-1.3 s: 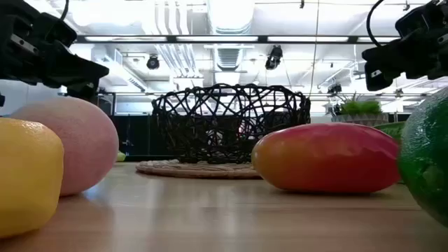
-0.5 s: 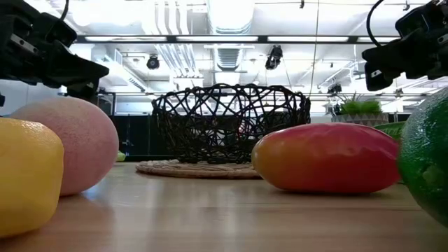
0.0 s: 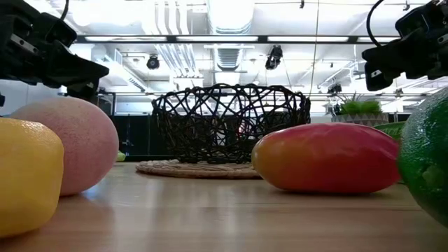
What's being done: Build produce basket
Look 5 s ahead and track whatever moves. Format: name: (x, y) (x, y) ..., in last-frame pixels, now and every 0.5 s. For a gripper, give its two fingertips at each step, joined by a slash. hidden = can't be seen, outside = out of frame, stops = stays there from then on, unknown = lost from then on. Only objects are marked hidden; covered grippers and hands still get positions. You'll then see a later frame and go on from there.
white and green leek: (83, 154) (83, 154) (83, 154) (83, 154) (83, 154) (83, 154) (83, 154) (83, 154) (83, 154) (122, 105) (172, 43)
robot's left gripper: (105, 80)/(105, 80) (105, 80)/(105, 80) (111, 25)/(111, 25) (132, 14)/(132, 14) (138, 81)/(138, 81) (95, 104)/(95, 104) (89, 118)/(93, 119) (66, 137)/(89, 146) (66, 159)/(82, 167) (90, 131)/(93, 131) (169, 28)/(170, 26)

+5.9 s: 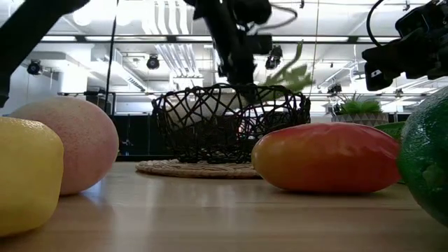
white and green leek: (234, 98) (237, 107) (239, 116) (242, 125) (244, 125) stops
pink peach: (62, 146) (62, 146) (62, 146) (62, 146) (62, 146) (62, 146) (62, 146) (62, 146) (60, 145) (61, 128) (140, 77)
robot's left gripper: (247, 101)/(248, 101) (254, 118)/(256, 119) (247, 92)/(258, 90) (250, 63)/(263, 54) (125, 77)/(134, 58) (46, 96)/(36, 83) (62, 90)/(35, 73) (69, 102)/(72, 77) (65, 128)/(94, 102) (54, 159)/(83, 148) (185, 24)/outside

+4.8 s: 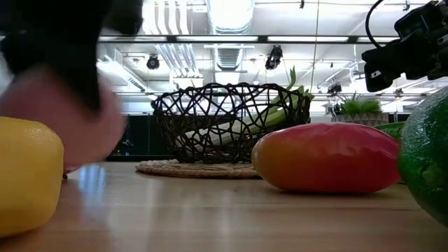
pink peach: (61, 116) (260, 18) (275, 118) (271, 128) stops
red pomegranate: (53, 144) (53, 144) (53, 144) (53, 144) (53, 144) (53, 144) (53, 144) (21, 145) (10, 146) (6, 146) (2, 147)
robot's left gripper: (85, 127)/(99, 108) (259, 25)/(277, 12) (272, 109)/(287, 111) (267, 121)/(287, 123) (267, 68)/(285, 60) (154, 44)/(160, 29) (84, 85)/(92, 91) (50, 109)/(60, 126) (8, 99)/(24, 117) outside outside

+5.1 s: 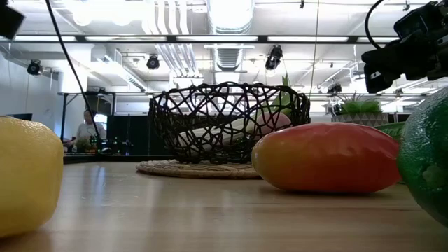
red pomegranate: (1, 147) (56, 147) (90, 148) (92, 147) (109, 148) (102, 148) (88, 148) (93, 148) (97, 149) stops
robot's left gripper: outside (19, 105)/(28, 117) (62, 114)/(78, 115) (71, 104)/(89, 97) (84, 108)/(101, 111) (117, 124)/(134, 123) (95, 133)/(114, 133) (99, 125)/(119, 120) (100, 130)/(118, 129) (102, 114)/(119, 112) (90, 114)/(106, 111)

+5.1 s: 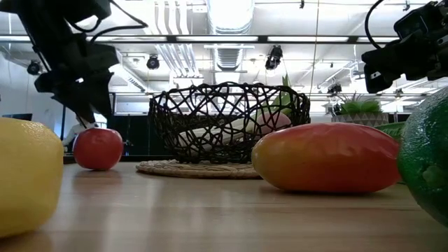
red pomegranate: (98, 149) (99, 149) (99, 149) (99, 148) (135, 92) (199, 76) (241, 108) (238, 128) (234, 130) stops
robot's left gripper: (94, 117)/(109, 114) (96, 123)/(106, 122) (99, 122)/(106, 122) (99, 126)/(102, 126) (131, 81)/(131, 81) (214, 17)/(214, 17) (239, 98)/(239, 98) (237, 109)/(240, 109) (224, 57)/(231, 52) (170, 10)/outside (230, 57)/(225, 35)

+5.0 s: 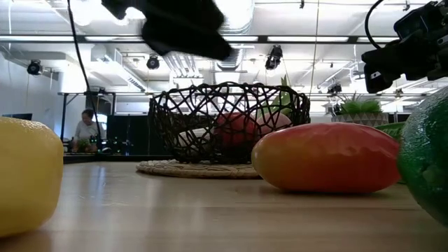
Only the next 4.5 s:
pink peach: (271, 130) (271, 130) hidden hidden hidden (271, 130) (271, 130) (281, 128) (286, 125) (284, 129)
red pomegranate: (234, 130) (234, 130) (234, 130) (234, 130) (234, 130) (234, 130) (234, 130) (247, 129) (253, 126) (249, 127)
red and yellow mango: (327, 158) (328, 158) (325, 158) (289, 131) (244, 96) (214, 88) (206, 120) (212, 125) (217, 130) (218, 134)
robot's left gripper: (230, 57)/(225, 35) (328, 118)/(334, 113) (324, 153)/(330, 169) (329, 128)/(339, 131) (257, 13)/(269, 0) (201, 104)/(215, 107) (199, 124)/(214, 130) (209, 131)/(224, 135) (213, 136)/(228, 135) (220, 109)/(239, 102)

